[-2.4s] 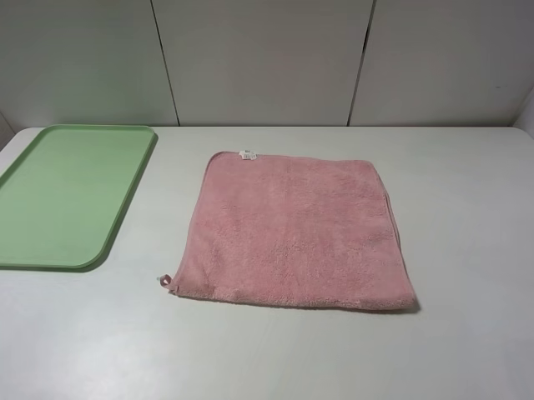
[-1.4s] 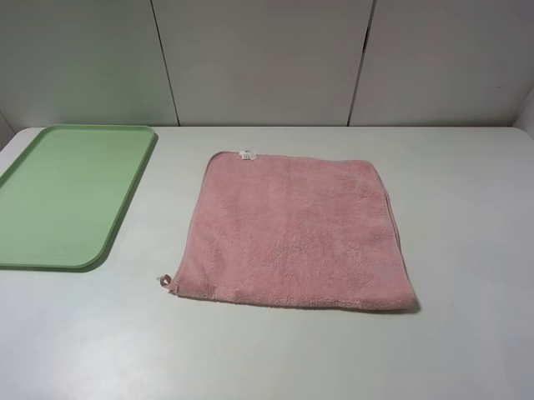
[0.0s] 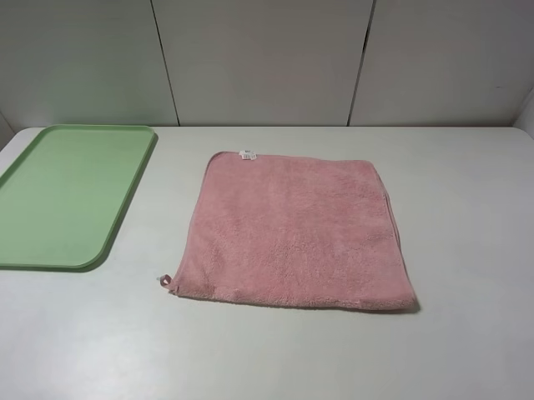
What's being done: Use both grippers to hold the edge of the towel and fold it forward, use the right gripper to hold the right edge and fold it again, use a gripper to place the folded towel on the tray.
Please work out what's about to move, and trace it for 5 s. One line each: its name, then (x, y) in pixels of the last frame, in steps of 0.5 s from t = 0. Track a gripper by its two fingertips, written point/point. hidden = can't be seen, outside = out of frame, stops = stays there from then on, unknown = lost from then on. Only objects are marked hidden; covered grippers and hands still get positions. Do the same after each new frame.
left gripper: outside outside (16, 238)/(0, 167) (93, 240)/(66, 165) (128, 242)/(124, 172) (144, 252)/(158, 189) (169, 284)/(196, 225) (171, 301)/(203, 248) (172, 310)/(205, 258) (173, 315)/(206, 264) (173, 315)/(207, 264)
right gripper: outside outside (527, 184)/(532, 125) (488, 181)/(532, 119) (478, 210)/(515, 139) (471, 235)/(492, 163) (462, 246)/(478, 181) (459, 244)/(476, 180) (458, 243)/(475, 179) (453, 243)/(470, 181) (433, 272)/(443, 206)

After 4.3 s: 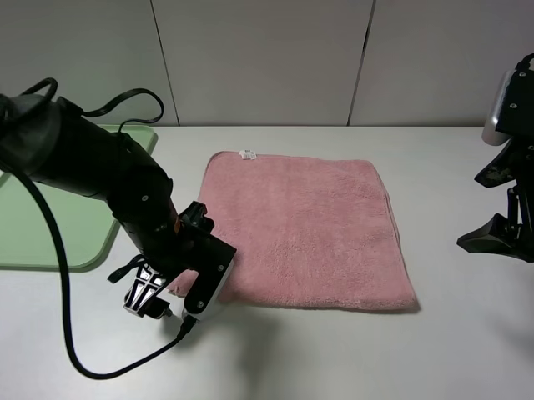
left gripper: (173, 314)/(206, 263) (173, 315)/(207, 264) (173, 315)/(207, 264) (173, 315)/(207, 264) (173, 315)/(207, 264) (173, 315)/(207, 264) (173, 314)/(206, 265) (181, 301)/(198, 277) (190, 286)/(196, 278) stops
right gripper: (456, 242)/(474, 178) (447, 247)/(464, 186) (415, 304)/(416, 232) (408, 322)/(406, 250) (407, 331)/(403, 264) (401, 340)/(396, 276) (392, 338)/(390, 275) (389, 315)/(389, 289) (389, 297)/(389, 290) stops

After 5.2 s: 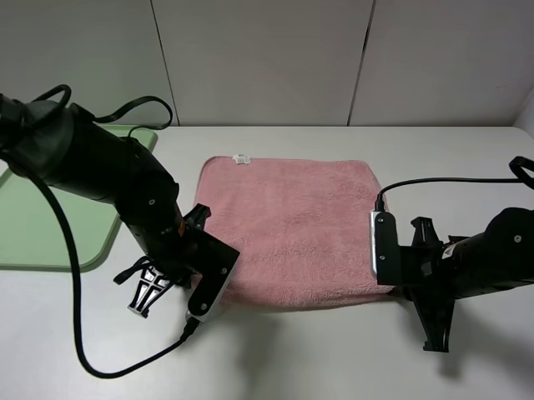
pink towel: (290, 233) (290, 233) (287, 230) (285, 233) (287, 233) (288, 227) (285, 226) (284, 216) (287, 211) (283, 208) (282, 209)
left gripper: (190, 286)/(194, 281) (185, 274)/(188, 269) (177, 266)/(181, 260) (167, 264)/(170, 258) (168, 263)/(170, 256) (171, 234)/(174, 228) (175, 213)/(177, 207) (181, 185)/(183, 180) (192, 178)/(194, 173) (193, 173)/(195, 168) (189, 174)/(191, 166)
right gripper: (389, 294)/(389, 288) (391, 297)/(391, 291) (393, 288)/(394, 283) (396, 286)/(402, 274) (412, 270)/(418, 256) (411, 247)/(417, 233) (397, 226)/(403, 211) (390, 192)/(396, 179) (384, 181)/(390, 169) (374, 178)/(380, 168) (372, 181)/(378, 168)

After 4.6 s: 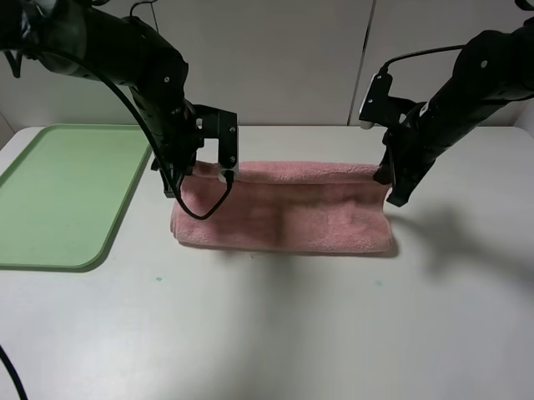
left gripper: (193, 173)/(194, 168) (189, 174)/(191, 166) (185, 175)/(188, 165) (185, 185)/(189, 157) (187, 188)/(191, 154) (189, 187)/(193, 153) (192, 185)/(196, 150) (168, 157)/(169, 120) (114, 121)/(119, 85) outside outside
right gripper: (373, 178)/(379, 168) (372, 181)/(378, 168) (371, 184)/(378, 168) (365, 180)/(376, 152) (362, 174)/(376, 145) stops

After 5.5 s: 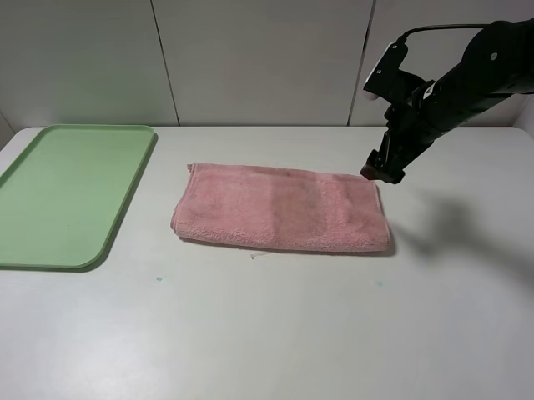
pink towel: (279, 210) (279, 210) (279, 210) (279, 210) (279, 210) (279, 210) (279, 210) (279, 210) (279, 210) (280, 210) (290, 211)
right gripper: (360, 173)/(377, 145) (360, 173)/(377, 145) (359, 172)/(380, 146) (358, 171)/(384, 148) (356, 170)/(390, 152) (354, 183)/(396, 172) (352, 195)/(403, 193) (349, 207)/(401, 210) (346, 215)/(396, 221) (350, 213)/(391, 217) (365, 217)/(371, 217)

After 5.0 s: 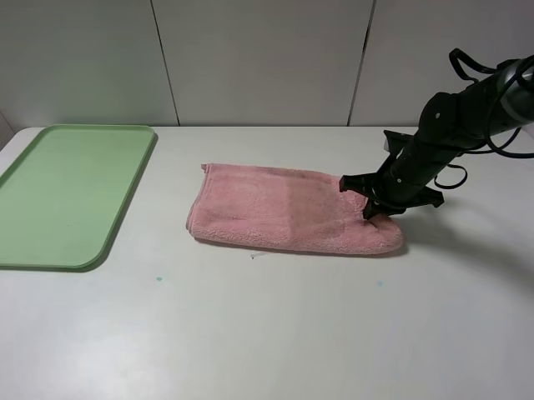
pink towel: (290, 211) (301, 217) (361, 224) (395, 226) (393, 222) (376, 215) (354, 214) (343, 220) (332, 226) (330, 228) (324, 223)
right gripper: (365, 217)/(371, 217) (379, 225)/(385, 224) (436, 215)/(442, 212) (468, 210)/(473, 207) (459, 198)/(465, 196) (422, 175)/(428, 172) (381, 171)/(387, 168) (351, 182)/(357, 179) (321, 193)/(327, 190) (304, 197)/(326, 195) (281, 196)/(335, 193)

